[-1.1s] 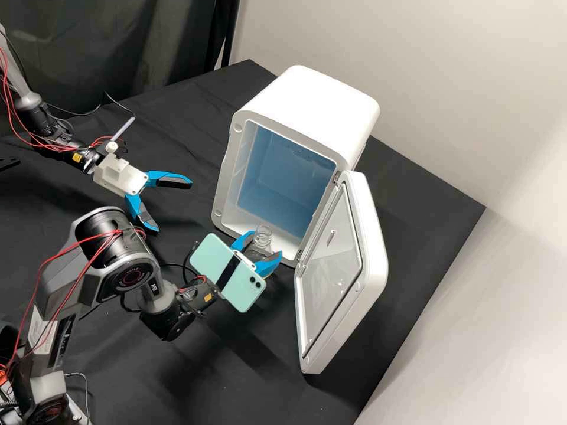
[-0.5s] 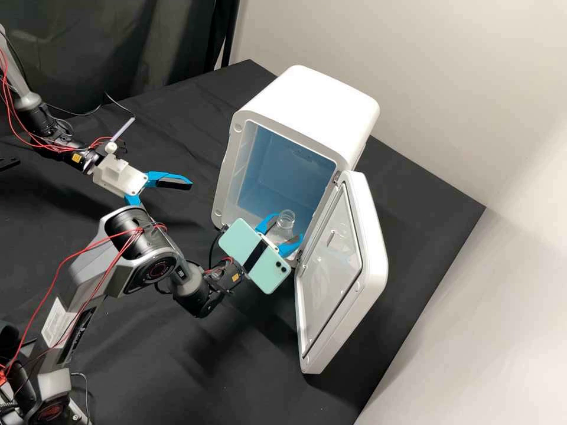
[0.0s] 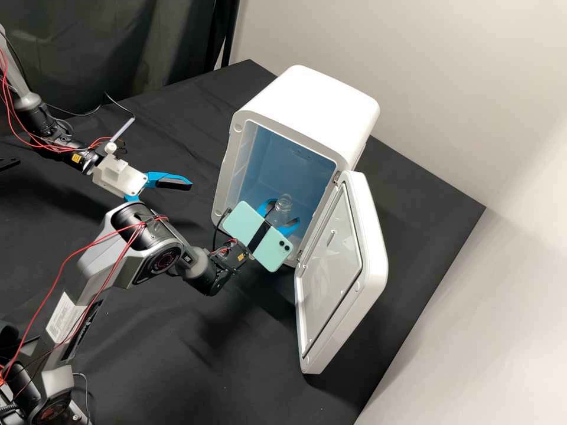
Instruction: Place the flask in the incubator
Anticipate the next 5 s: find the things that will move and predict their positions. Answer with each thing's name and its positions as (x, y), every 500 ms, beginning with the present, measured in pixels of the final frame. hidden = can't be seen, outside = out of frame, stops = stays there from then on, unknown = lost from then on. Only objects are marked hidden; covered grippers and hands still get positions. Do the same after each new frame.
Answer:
clear glass flask: (278, 219) (290, 213) (289, 205) (287, 199) (286, 192) stops
robot's right gripper: (290, 230) (298, 224) (291, 214) (295, 211) (294, 206) (292, 206) (289, 210) (283, 220) (288, 218) (292, 214) (292, 212)

